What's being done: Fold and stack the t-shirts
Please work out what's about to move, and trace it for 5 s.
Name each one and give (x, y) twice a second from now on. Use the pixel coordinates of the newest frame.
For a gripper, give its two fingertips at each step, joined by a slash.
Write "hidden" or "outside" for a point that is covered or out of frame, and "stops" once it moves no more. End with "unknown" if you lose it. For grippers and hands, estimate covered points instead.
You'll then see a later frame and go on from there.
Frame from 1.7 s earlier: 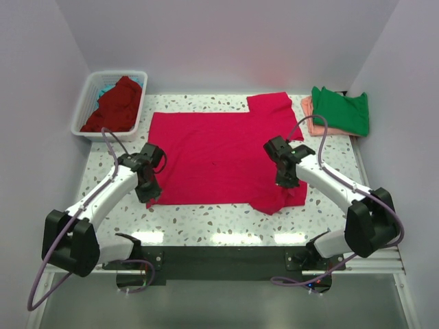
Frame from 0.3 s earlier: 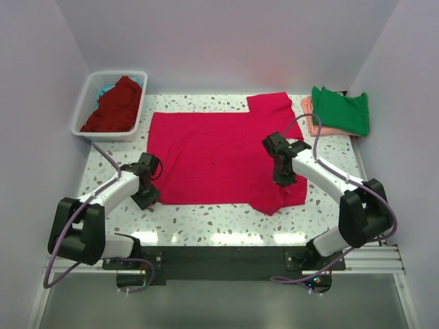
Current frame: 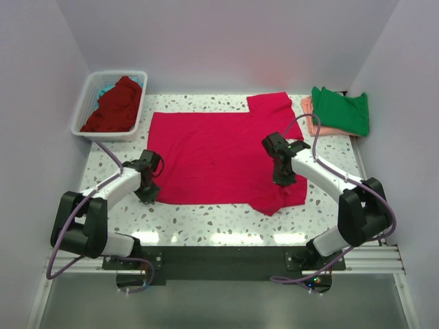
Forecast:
crimson t-shirt: (228, 156) (228, 154) (228, 152) (228, 148) (228, 144) stops
robot's left gripper: (151, 201)/(151, 201) (146, 194)/(146, 194) (143, 189)/(143, 189) (144, 185)/(144, 185) (146, 177)/(146, 177) (148, 167)/(148, 167) (151, 160)/(151, 160) (151, 151)/(151, 151) (144, 152)/(156, 145) (150, 164)/(161, 159) (149, 172)/(161, 167)
robot's right gripper: (284, 185)/(284, 185) (286, 181)/(286, 181) (287, 177)/(287, 177) (295, 164)/(295, 164) (305, 155)/(305, 155) (313, 144)/(313, 144) (307, 145)/(307, 145) (299, 146)/(299, 146) (293, 132)/(299, 134) (288, 155)/(292, 156) (282, 174)/(285, 175)

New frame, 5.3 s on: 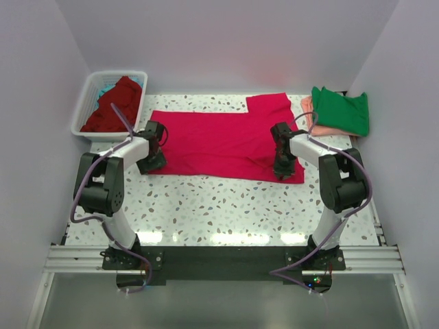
crimson t-shirt: (226, 142) (225, 147) (226, 157) (226, 162) stops
robot's left gripper: (147, 174)/(159, 169) (142, 181)/(154, 176) (139, 197)/(152, 191) (133, 191)/(146, 184) (140, 188)/(151, 181) (137, 190)/(145, 184) (138, 192)/(144, 188) (141, 191)/(141, 191) (138, 193)/(138, 193) (136, 204)/(139, 202) (135, 189)/(139, 186)
robot's right gripper: (280, 179)/(282, 179) (283, 184)/(285, 185) (291, 202)/(292, 202) (294, 192)/(295, 192) (285, 183)/(287, 183) (283, 184)/(285, 184) (282, 184)/(284, 184) (281, 184)/(283, 184) (279, 185)/(280, 186) (277, 182)/(278, 183) (277, 182)/(278, 182)

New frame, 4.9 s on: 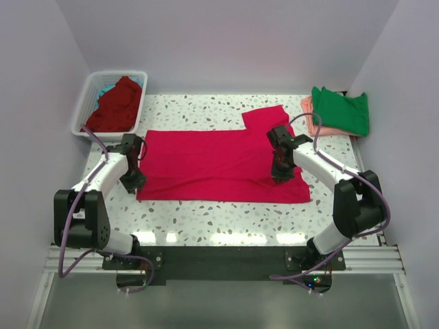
robot's left gripper: (135, 193)/(139, 191) (143, 180)/(146, 177) (141, 176)/(148, 172) (144, 175)/(144, 175) (139, 170)/(139, 170) (134, 178)/(134, 178) (138, 181)/(138, 181) (138, 170)/(138, 170) (132, 168)/(136, 165) (134, 161)/(139, 158) (136, 161)/(141, 158)
robot's right gripper: (277, 182)/(278, 182) (270, 186)/(272, 186) (269, 187)/(270, 188) (268, 186)/(269, 186) (267, 186)/(269, 186) (266, 186)/(267, 186) (265, 184)/(267, 184) (266, 184)/(267, 184) (267, 185)/(270, 185) (263, 188)/(266, 188) (264, 187)/(264, 187)

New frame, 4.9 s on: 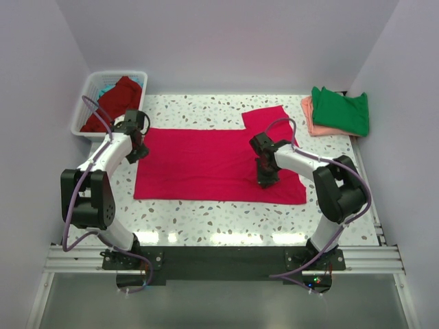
robot's left gripper: (135, 161)/(141, 158) (136, 162)/(142, 159) (136, 162)/(142, 159) (137, 162)/(143, 159) (139, 161)/(144, 159) (139, 161)/(145, 158) (139, 161)/(145, 158) (140, 161)/(145, 159) (144, 146)/(150, 143) (146, 125)/(154, 124) (147, 127)/(155, 126)
robot's right gripper: (264, 187)/(264, 187) (263, 180)/(263, 180) (261, 173)/(261, 173) (254, 162)/(259, 161) (265, 158)/(269, 158) (270, 170)/(275, 170) (272, 163)/(277, 164) (275, 151)/(279, 152) (274, 128)/(278, 129) (274, 131)/(278, 131) (273, 132)/(277, 133)

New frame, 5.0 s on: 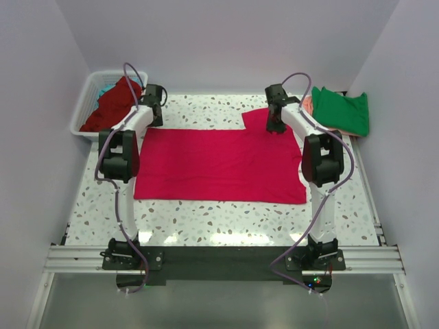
robot's left gripper: (146, 126)/(155, 125) (148, 129)/(155, 129) (148, 128)/(155, 127) (155, 128)/(156, 127) (156, 128)/(156, 128) (155, 129)/(158, 129) (154, 131)/(160, 131) (156, 131)/(162, 130) (157, 130)/(166, 129) (162, 128)/(162, 128) (161, 131)/(161, 131)
robot's right gripper: (273, 132)/(277, 133) (273, 133)/(277, 133) (273, 133)/(277, 134) (273, 134)/(277, 135) (274, 134)/(278, 135) (277, 145)/(282, 145) (286, 151)/(291, 152) (295, 153)/(299, 154) (295, 153)/(299, 154) (295, 153)/(298, 154) (295, 141)/(300, 142)

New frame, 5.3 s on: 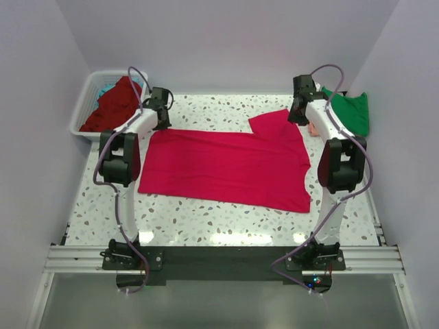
crimson t-shirt: (229, 164) (229, 164) (229, 164) (229, 164) (229, 164) (229, 162) (229, 163) (229, 165) (228, 171) (227, 175) (226, 176)
robot's left gripper: (163, 128)/(163, 128) (166, 127)/(166, 127) (167, 126)/(167, 126) (168, 126)/(168, 126) (167, 126)/(167, 126) (164, 119)/(164, 119) (160, 125)/(160, 125) (156, 132)/(156, 132) (155, 138)/(155, 138) (154, 151)/(154, 151) (151, 158)/(151, 158)
robot's right gripper: (294, 123)/(299, 124) (287, 121)/(292, 122) (284, 109)/(292, 110) (287, 108)/(287, 108) (288, 110)/(288, 110) (298, 92)/(298, 92) (302, 104)/(302, 104) (308, 112)/(308, 112) (311, 133)/(311, 133) (311, 153)/(311, 153) (310, 161)/(310, 161)

